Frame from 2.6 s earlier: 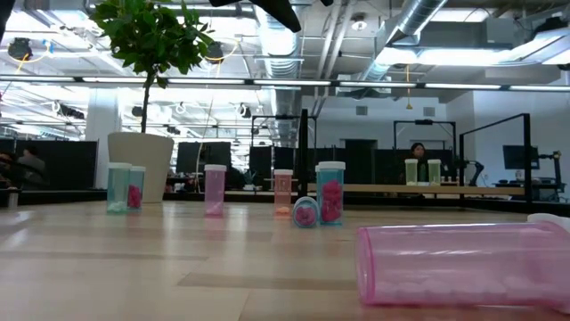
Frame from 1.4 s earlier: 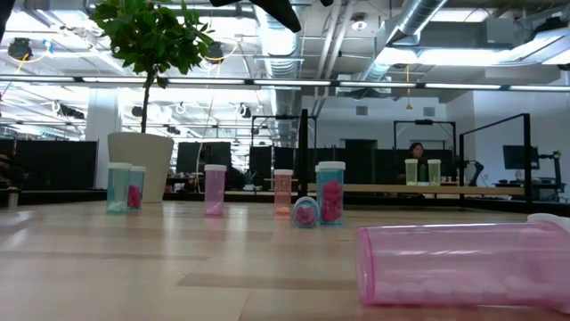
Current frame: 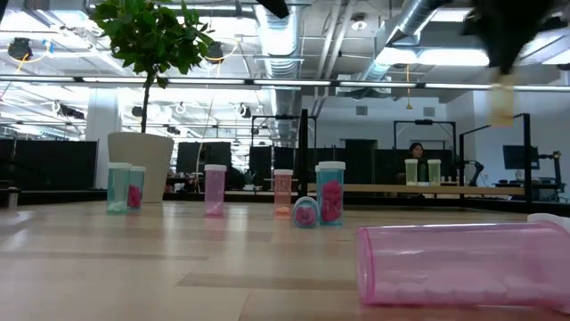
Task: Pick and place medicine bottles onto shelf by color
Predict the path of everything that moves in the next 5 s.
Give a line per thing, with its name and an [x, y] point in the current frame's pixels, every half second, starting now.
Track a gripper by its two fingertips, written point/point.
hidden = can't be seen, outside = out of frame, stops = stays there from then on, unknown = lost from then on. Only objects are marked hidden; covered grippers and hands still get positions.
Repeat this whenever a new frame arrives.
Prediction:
yellow pill bottle: [502, 98] [483, 116] [463, 134] [455, 147] [451, 158] [454, 164] [453, 165] [449, 164] [450, 164] [455, 171] [459, 172]
robot's left gripper: [283, 13]/outside [284, 23]/outside [294, 73]/[317, 62] [287, 96]/[307, 90] [295, 98]/[313, 91] [289, 105]/[305, 99] [286, 108]/[300, 103] stops
robot's right gripper: [494, 78]/[486, 82] [443, 104]/[442, 104] [455, 122]/[455, 123] [462, 136]/[462, 135] [454, 151]/[451, 151] [455, 153]/[453, 153] [447, 152]/[450, 153] [449, 152]/[448, 152] [453, 153]/[451, 153] [457, 162]/[455, 162] [458, 162]/[458, 162]

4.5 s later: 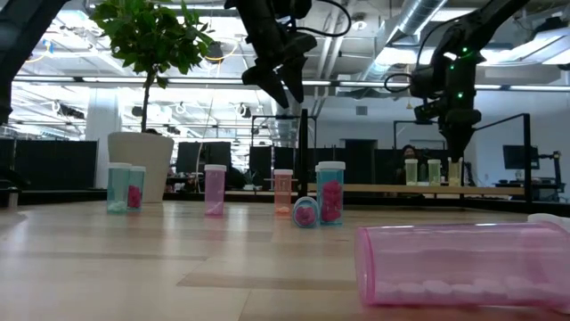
robot's left gripper: [287, 108]/[300, 103] [287, 108]/[300, 103] [285, 109]/[298, 104] [286, 109]/[297, 104] [287, 108]/[296, 104] [279, 109]/[292, 103] [288, 92]/[306, 83] [290, 79]/[312, 65] stops
robot's right gripper: [457, 162]/[455, 162] [458, 162]/[458, 162] [453, 149]/[453, 150] [457, 116]/[461, 120] [472, 60]/[476, 70] outside outside outside outside outside outside

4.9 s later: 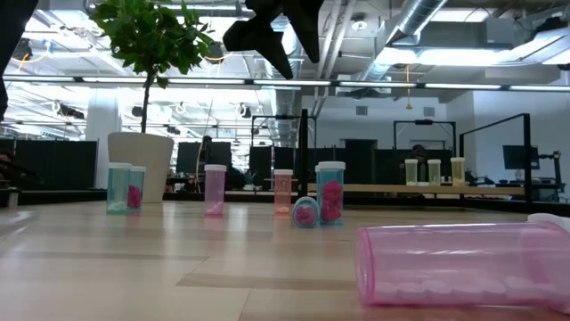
robot's left gripper: [291, 78]/[313, 64] [319, 71]/[337, 56] [354, 52]/[367, 38] [377, 22]/[391, 8] outside outside outside outside outside outside outside
robot's right gripper: outside outside [446, 34]/[444, 41] outside outside outside outside outside outside outside outside

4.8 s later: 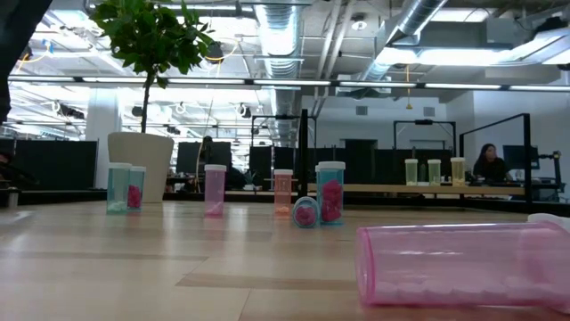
yellow pill bottle: hidden [381, 1] [389, 2] [396, 3] [398, 4] hidden hidden [411, 2] [436, 8] [429, 38] [423, 67]
robot's left gripper: outside [394, 1]/outside [401, 14]/[405, 0] [410, 10]/outside outside outside outside [414, 3]/outside [401, 22]/outside [324, 68]/[340, 73] [327, 69]/[341, 76]
robot's right gripper: outside outside outside outside outside/[427, 2] outside/[426, 6] outside outside outside/[456, 12] [449, 21]/[451, 30] [435, 55]/[440, 61]

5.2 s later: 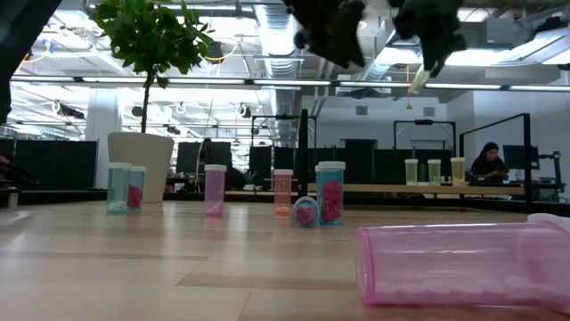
yellow pill bottle: [420, 79] [413, 110] [420, 124] [469, 132] [468, 146] [457, 156] [450, 159] [440, 161] [437, 164] [449, 170] [449, 170]
robot's left gripper: [353, 66]/[367, 63] [349, 72]/[359, 61] [342, 75]/[355, 63] stops
robot's right gripper: [428, 75]/[433, 79] [421, 105]/[428, 107] [430, 119]/[435, 119] [481, 124]/[486, 123] [480, 140]/[478, 139] [470, 150]/[469, 148] [464, 150]/[462, 149] [451, 155]/[449, 153] [445, 161]/[442, 159] [461, 165]/[457, 163] [464, 165]/[458, 162]

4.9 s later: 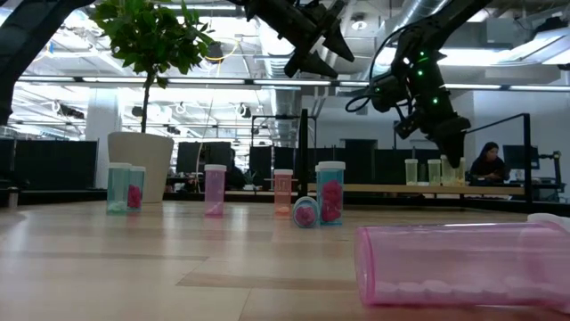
robot's left gripper: [338, 76]/[353, 61] [337, 76]/[352, 62] [333, 85]/[347, 70] [355, 67]/[367, 48] [361, 39]/[383, 24] [362, 19]/[386, 4] [362, 11]/outside [352, 11]/outside [332, 32]/[361, 10] [324, 78]/[360, 49] [336, 85]/[382, 50]
robot's right gripper: [462, 165]/[457, 162] [455, 151]/[450, 146] [434, 103]/[438, 100] [436, 68]/[446, 70] [447, 40]/[454, 46] [454, 30]/[461, 38] [453, 25]/[464, 36] [459, 8]/[468, 23] [463, 0]/[471, 18] outside/[471, 3] outside

